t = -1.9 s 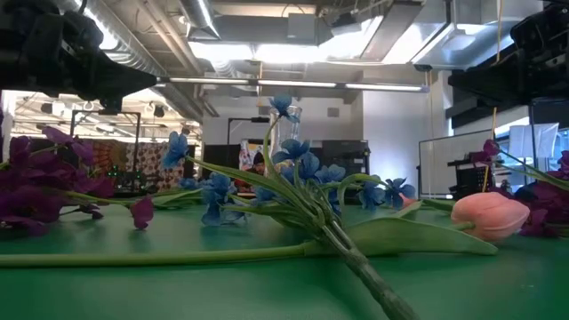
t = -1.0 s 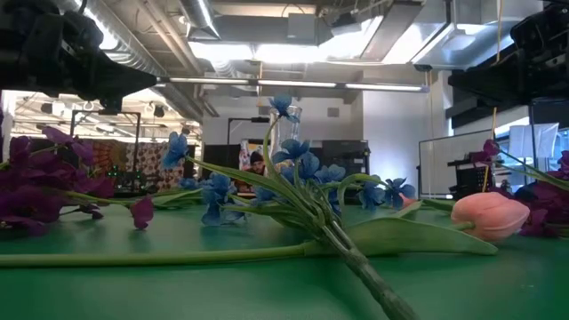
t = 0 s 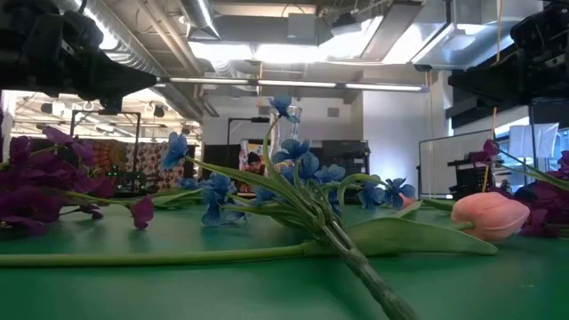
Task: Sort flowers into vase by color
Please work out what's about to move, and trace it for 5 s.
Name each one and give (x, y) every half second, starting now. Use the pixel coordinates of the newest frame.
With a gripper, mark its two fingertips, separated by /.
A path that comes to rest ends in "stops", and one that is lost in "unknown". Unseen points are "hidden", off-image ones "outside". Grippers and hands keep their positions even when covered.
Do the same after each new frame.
robot's left gripper: (154, 79)/(154, 79) (154, 79)/(154, 79) (154, 79)/(154, 79) (154, 77)/(154, 77) (154, 75)/(154, 75) (154, 85)/(154, 85) (156, 87)/(156, 87) (156, 92)/(156, 92) stops
robot's right gripper: (449, 83)/(449, 83) (449, 83)/(449, 83) (450, 82)/(450, 82) (453, 61)/(453, 61) (453, 30)/(453, 30) (447, 57)/(447, 57) (442, 95)/(442, 95) (460, 139)/(459, 143) (459, 199)/(462, 196) (469, 214)/(472, 212) (471, 221)/(473, 220)

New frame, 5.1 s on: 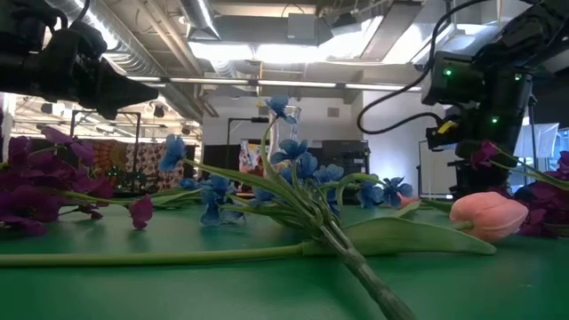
pink tulip: (431, 204) (389, 170) (352, 73) (322, 16) (306, 25) (296, 42) (290, 59) (285, 75) (269, 89) (249, 102) (252, 103)
robot's right gripper: (469, 220)/(471, 220) (411, 179)/(411, 179) (340, 79)/(341, 80) outside (306, 29)/(306, 30) (285, 47)/(285, 47) (281, 79)/(281, 80) (281, 88)/(284, 98) (299, 72)/(302, 84) (329, 70)/(329, 84) (383, 96)/(381, 108)

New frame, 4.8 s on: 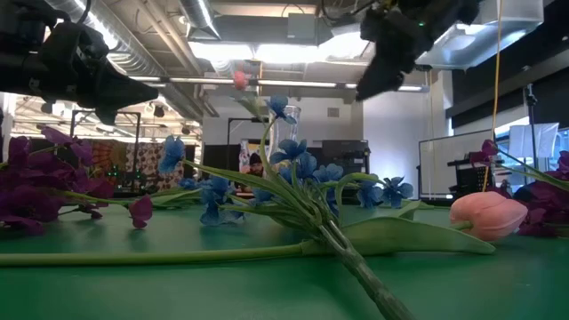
purple flower bunch: (542, 197) (542, 197) (542, 197) (542, 197) (542, 197) (542, 197) (544, 198) (544, 198) (544, 198) (535, 196) (501, 147)
pink tulip: (365, 238) (365, 238) (365, 238) (365, 238) (365, 238) (365, 238) (365, 238) (365, 238) (365, 238) (365, 238) (344, 239)
robot's right gripper: (358, 90)/(359, 101) (407, 88)/(402, 100) (472, 72)/(459, 92) outside outside outside outside outside outside outside outside

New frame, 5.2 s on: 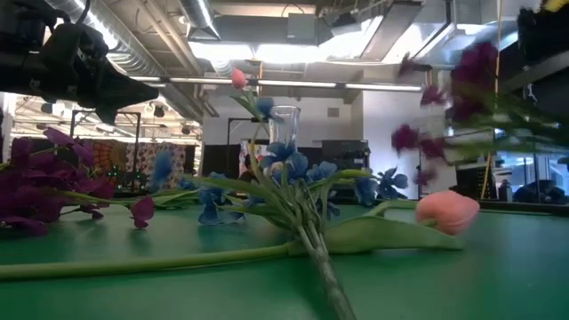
purple flower bunch: (482, 116) (436, 46) (373, 2) (310, 0) (287, 3) (292, 13) (295, 31) (289, 53) (281, 60) stops
robot's right gripper: outside (476, 92)/(477, 94) outside outside (279, 2)/(279, 3) (290, 26)/(290, 28) (289, 50)/(291, 57) (296, 62)/(299, 77) (338, 67)/(337, 83) (401, 137)/(411, 140) (407, 182)/(423, 183)

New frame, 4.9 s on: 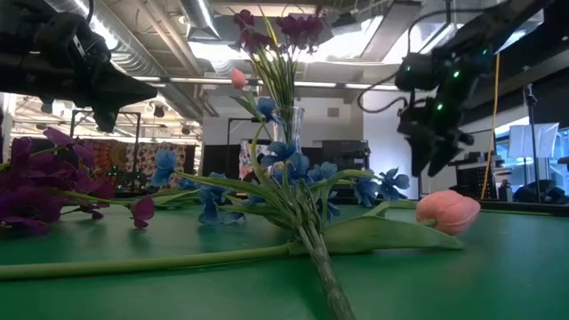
dark purple tulip: (411, 204) (411, 204) (411, 204) (411, 204) (410, 191) (388, 146) (375, 106) (377, 42) (389, 17) (376, 17) (363, 18)
robot's right gripper: (411, 175)/(427, 176) (416, 206)/(430, 203) (415, 208)/(424, 209) (421, 206)/(424, 207) (413, 190)/(413, 190) (392, 147)/(392, 147) (375, 113)/(375, 113) (377, 29)/(377, 29) outside outside outside

